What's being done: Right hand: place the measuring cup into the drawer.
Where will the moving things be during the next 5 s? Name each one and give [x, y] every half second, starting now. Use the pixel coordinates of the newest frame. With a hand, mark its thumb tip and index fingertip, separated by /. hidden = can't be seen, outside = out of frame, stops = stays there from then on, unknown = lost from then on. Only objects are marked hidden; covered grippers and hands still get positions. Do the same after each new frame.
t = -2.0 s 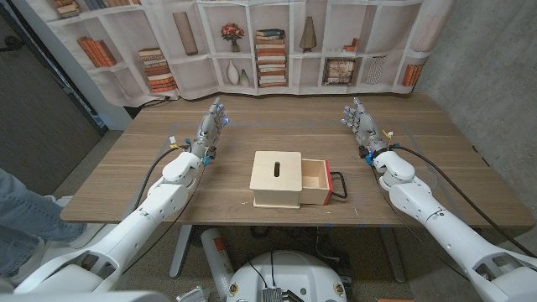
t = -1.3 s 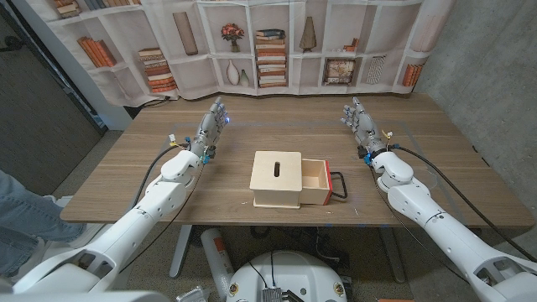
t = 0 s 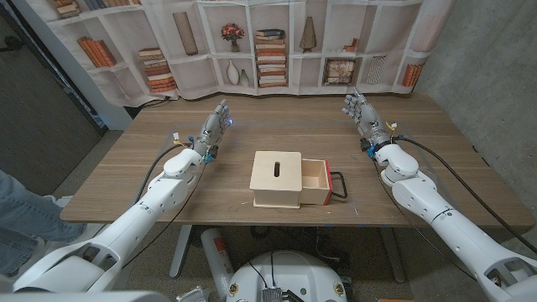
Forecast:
right robot hand: [353, 98]/[356, 88] [355, 96]/[358, 86] [358, 94]/[360, 84] [359, 92]/[362, 82] [361, 93]/[365, 83] [365, 94]/[369, 84] [371, 95]/[375, 85] [376, 95]/[380, 87] [383, 97]/[387, 89] [391, 99]/[395, 91] [399, 101]/[404, 93]

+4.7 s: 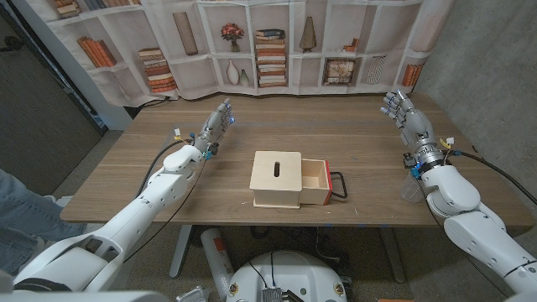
right robot hand: [394, 100]/[399, 91] [402, 101]/[407, 93] [409, 103]/[416, 96] [418, 107]/[425, 100] [427, 112]/[434, 103] [439, 117]/[444, 108] [445, 121]/[450, 112] [448, 126]/[453, 117] [449, 129]/[452, 121] [452, 131]/[453, 123] [449, 133]/[454, 127]

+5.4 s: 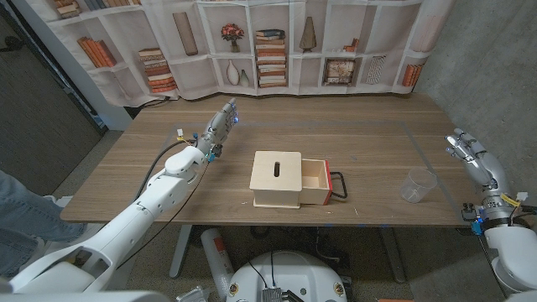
left robot hand: [234, 106]/[234, 99] [235, 104]/[236, 97] [237, 103]/[238, 96] [238, 103]/[239, 96] [239, 103]/[240, 96] [240, 103]/[241, 96] [241, 103]/[243, 96] [242, 103]/[243, 96] [243, 103]/[245, 96] stops
right robot hand: [448, 138]/[456, 130] [444, 143]/[459, 134] [439, 148]/[460, 137] [430, 154]/[459, 140] [423, 158]/[456, 143] [419, 163]/[453, 148] [414, 167]/[449, 151] [409, 171]/[444, 154] [405, 172]/[441, 155] [401, 174]/[438, 157] [399, 176]/[435, 159]

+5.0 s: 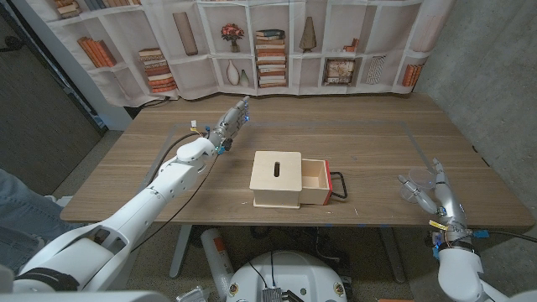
clear plastic measuring cup: [418, 185] [417, 185] [415, 184] [415, 183] [417, 183] [418, 183] [419, 179] [418, 174] [416, 169] [414, 164] [412, 159]
right robot hand: [399, 176]/[435, 159] [399, 176]/[433, 161] [398, 177]/[432, 162] [401, 178]/[430, 162] [405, 180]/[429, 162] [409, 181]/[427, 161] [412, 177]/[426, 158] [410, 172]/[423, 154] [410, 167]/[420, 148] [410, 161]/[418, 143] [409, 156]/[416, 138]

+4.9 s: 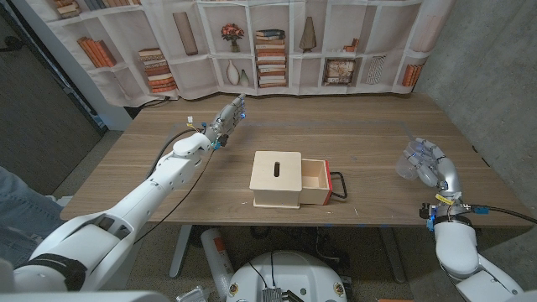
clear plastic measuring cup: [413, 160] [410, 156] [408, 152] [401, 148] [395, 145] [388, 142] [381, 141] [374, 139] [368, 139] [361, 139] [351, 140]
right robot hand: [409, 157]/[416, 139] [408, 153]/[413, 135] [407, 148]/[410, 131] [400, 145]/[403, 127] [394, 141]/[395, 123] [387, 139]/[387, 120] [381, 138]/[379, 119] [374, 137]/[372, 117] [368, 137]/[364, 117] [362, 138]/[356, 117] [352, 138]/[345, 118]

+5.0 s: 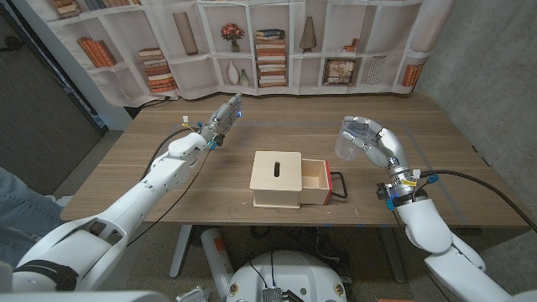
clear plastic measuring cup: [351, 140] [341, 140] [333, 140] [327, 142] [321, 144] [316, 147] [315, 149] [316, 151] [317, 154] stops
right robot hand: [352, 138]/[345, 118] [341, 139]/[334, 119] [334, 139]/[326, 120] [328, 141]/[320, 122] [322, 144]/[315, 125] [317, 147]/[310, 128] [315, 149]/[308, 130] [315, 152]/[307, 133] [317, 155]/[309, 136] [318, 157]/[311, 140] [317, 158]/[311, 141]

